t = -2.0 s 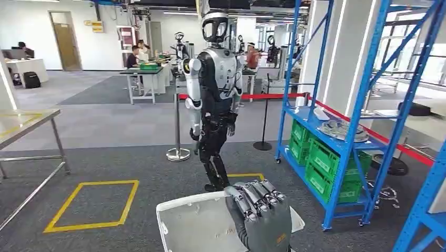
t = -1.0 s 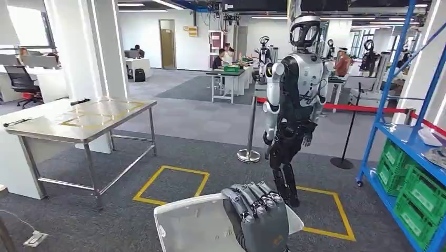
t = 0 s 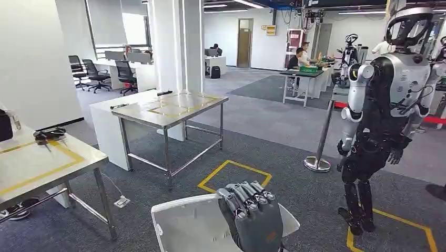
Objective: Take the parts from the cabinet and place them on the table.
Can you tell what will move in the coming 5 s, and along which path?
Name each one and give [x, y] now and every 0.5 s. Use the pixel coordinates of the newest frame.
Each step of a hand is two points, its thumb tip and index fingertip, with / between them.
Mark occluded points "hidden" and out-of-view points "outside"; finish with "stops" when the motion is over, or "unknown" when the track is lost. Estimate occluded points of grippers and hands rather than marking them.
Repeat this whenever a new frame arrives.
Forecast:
white curved plastic part: [220, 230] [219, 233] [220, 234] [225, 233] [227, 233] [229, 233] [229, 234] [238, 239] [237, 237] [241, 237] [240, 238]
right five-fingered robot hand: [226, 216]/[220, 191] [225, 219]/[218, 195] [226, 221]/[220, 198] [232, 220]/[225, 196] [234, 220]/[228, 196] [236, 220]/[229, 196] [235, 222]/[229, 198] [242, 226]/[236, 203] stops

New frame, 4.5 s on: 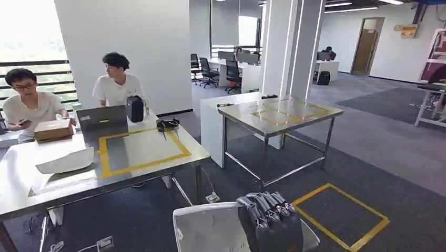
white curved plastic part: [241, 237] [240, 238] [239, 240] [245, 244] [251, 248] [250, 247] [238, 240] [191, 224] [127, 224] [89, 229] [100, 238]
right five-fingered robot hand: [245, 224]/[239, 200] [244, 226]/[238, 202] [243, 228]/[237, 204] [248, 234]/[242, 211] [253, 240]/[247, 217] [251, 238]/[246, 214] [240, 231]/[234, 208] [195, 212]/[187, 189] [134, 209]/[123, 187] [95, 213]/[82, 193] [100, 228]/[88, 210]

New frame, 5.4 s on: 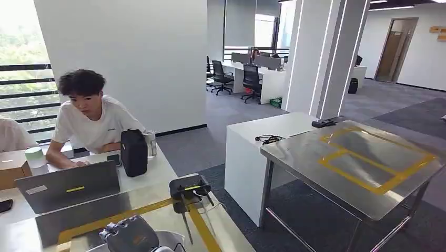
white curved plastic part: [118, 251] [127, 251] [137, 250] [143, 250] [141, 251] hidden hidden hidden hidden [138, 247] [137, 239]
right five-fingered robot hand: [111, 250]/[101, 234] [122, 251]/[119, 231] [129, 251]/[131, 225] [132, 249]/[137, 209] [128, 235]/[139, 184] [120, 222]/[133, 168] [116, 215]/[129, 159] [118, 208]/[134, 152] [125, 202]/[141, 147] [131, 197]/[147, 142] [136, 191]/[153, 139]

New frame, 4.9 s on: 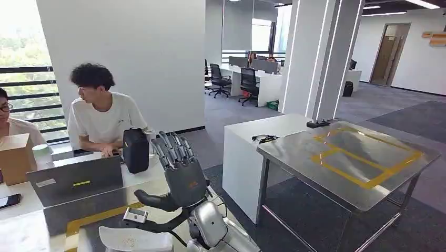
white curved plastic part: [137, 242] [139, 231] [148, 223] [144, 210] [149, 199] [143, 187] [144, 175] [147, 163] [149, 156] [146, 156] [143, 156]
right five-fingered robot hand: [135, 193]/[152, 140] [140, 186]/[155, 135] [140, 184]/[158, 133] [140, 181]/[154, 132] [139, 184]/[157, 132] [147, 176]/[165, 128] [170, 165]/[191, 128] [197, 155]/[221, 129] [196, 151]/[224, 132] [199, 158]/[227, 133] [204, 172]/[231, 145]

